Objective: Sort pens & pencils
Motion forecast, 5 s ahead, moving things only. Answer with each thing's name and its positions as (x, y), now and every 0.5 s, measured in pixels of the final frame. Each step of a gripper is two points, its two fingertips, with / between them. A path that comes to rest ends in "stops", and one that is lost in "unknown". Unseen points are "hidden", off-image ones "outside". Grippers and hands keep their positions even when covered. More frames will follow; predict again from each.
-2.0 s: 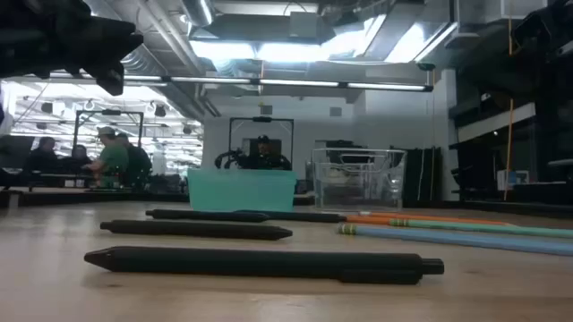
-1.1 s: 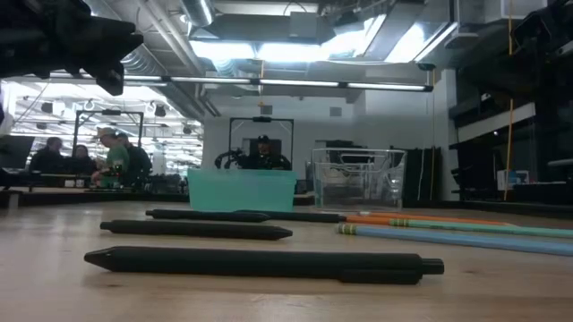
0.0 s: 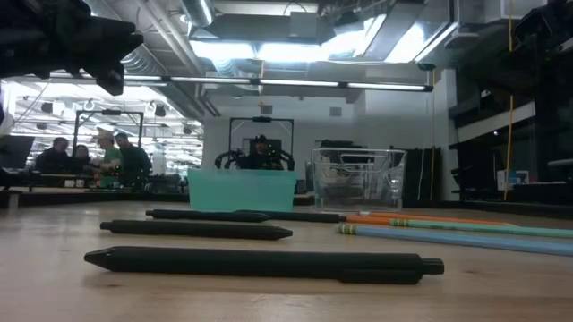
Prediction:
black pen: (207, 215) (207, 215) (207, 215) (207, 215) (207, 215) (207, 215) (207, 215) (207, 215) (207, 215) (210, 208) (216, 198)
robot's left gripper: (143, 39)/(136, 30) (143, 39)/(136, 30) (144, 39)/(137, 31) (141, 13)/(133, 4) (158, 19)/(149, 0) (190, 28)/(192, 12) (221, 34)/(220, 17) (222, 121)/(222, 111) (206, 188)/(201, 188) (206, 225)/(202, 230) (200, 231)/(200, 231)
robot's right gripper: (464, 70)/(463, 71) (464, 67)/(463, 68) (471, 53)/(467, 57) (480, 27)/(462, 47) outside/(463, 19) (437, 42)/(433, 54) (420, 81)/(419, 93) stops

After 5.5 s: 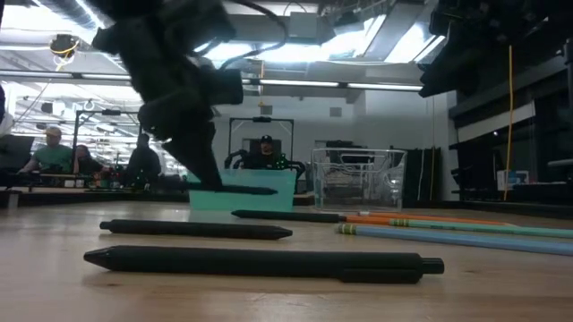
black pen: (222, 188) (232, 175) (242, 162) (248, 155) hidden hidden hidden hidden hidden hidden hidden
robot's left gripper: (221, 189)/(221, 190) (248, 126)/(248, 126) (245, 156)/(246, 156) (248, 168)/(250, 168) (251, 174)/(258, 173) (260, 163)/(268, 161) (265, 118)/(275, 111) (285, 83)/(287, 72) (297, 109)/(300, 102) (279, 189)/(280, 190) (278, 218)/(278, 222)

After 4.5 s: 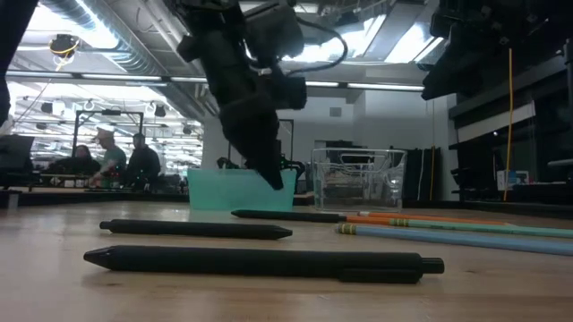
black pen: (288, 216) (288, 216) (286, 216) (277, 215) (264, 181) (252, 147) hidden hidden hidden hidden hidden
robot's left gripper: (279, 189)/(280, 190) (278, 218)/(278, 222) (269, 227)/(270, 228) (267, 218)/(267, 219) (264, 147)/(265, 146) (253, 130)/(254, 129) (244, 164)/(246, 164) (247, 174)/(249, 174) (249, 173)/(258, 172) (280, 137)/(288, 132) (292, 95)/(298, 86)

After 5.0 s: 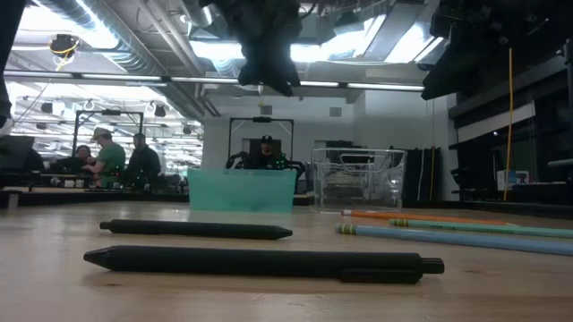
black pen: (196, 229) (196, 229) (196, 229) (196, 229) (196, 229) (196, 229) (197, 228) (206, 197) (233, 147) (245, 135) (248, 150)
robot's left gripper: (292, 95)/(298, 86) (274, 80)/(275, 67) (264, 68)/(260, 53) (248, 130)/(239, 121) (236, 202)/(228, 203) (217, 235)/(208, 239) (212, 241)/(208, 244) (221, 199)/(220, 200) (238, 130)/(238, 130) (259, 134)/(261, 134) (261, 150)/(262, 150)

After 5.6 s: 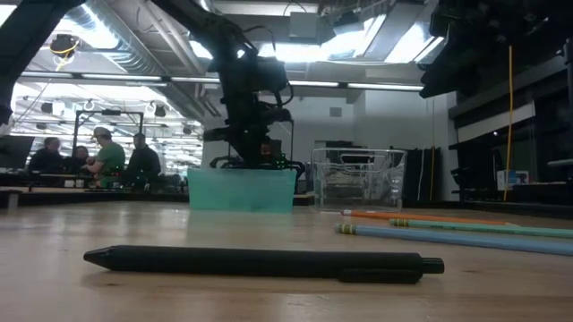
black pen: (265, 263) (265, 263) (265, 263) (265, 263) (265, 263) (265, 263) (265, 263) (273, 258) (286, 252) (292, 237) (288, 209)
robot's left gripper: (255, 170)/(256, 169) (254, 172)/(257, 171) (260, 166)/(270, 161) (270, 101)/(277, 88) (263, 73)/(267, 59) (279, 47)/(276, 22) (252, 157)/(235, 136) (233, 219)/(213, 218) (217, 256)/(198, 263) (197, 257)/(193, 259) (228, 225)/(228, 225)

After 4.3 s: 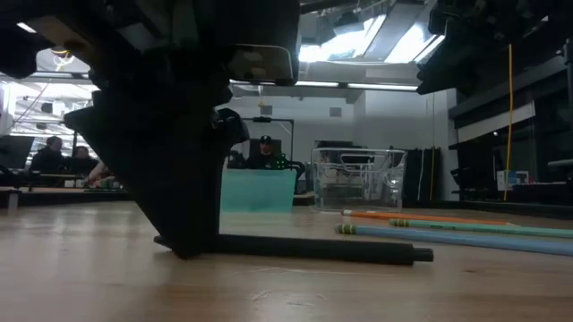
black pen: (294, 248) (290, 220) (270, 182) (256, 129) (250, 132) (251, 155) hidden hidden hidden hidden hidden
robot's left gripper: (201, 255)/(185, 262) (207, 250)/(206, 251) (223, 170)/(223, 170) (224, 104)/(224, 105) (228, 130)/(228, 130) (229, 149)/(230, 149) (225, 150)/(233, 149) (204, 102)/(210, 99) (258, 102)/(261, 94) (287, 109)/(291, 103) (286, 114)/(289, 109)
robot's right gripper: (420, 80)/(419, 93) (420, 80)/(419, 93) (420, 80)/(419, 93) (423, 83)/(421, 96) (424, 85)/(422, 97) (427, 88)/(424, 99) (427, 88)/(423, 99) (426, 82)/(421, 96) (431, 93)/(428, 104) (477, 138)/(469, 146) (481, 167)/(475, 173)

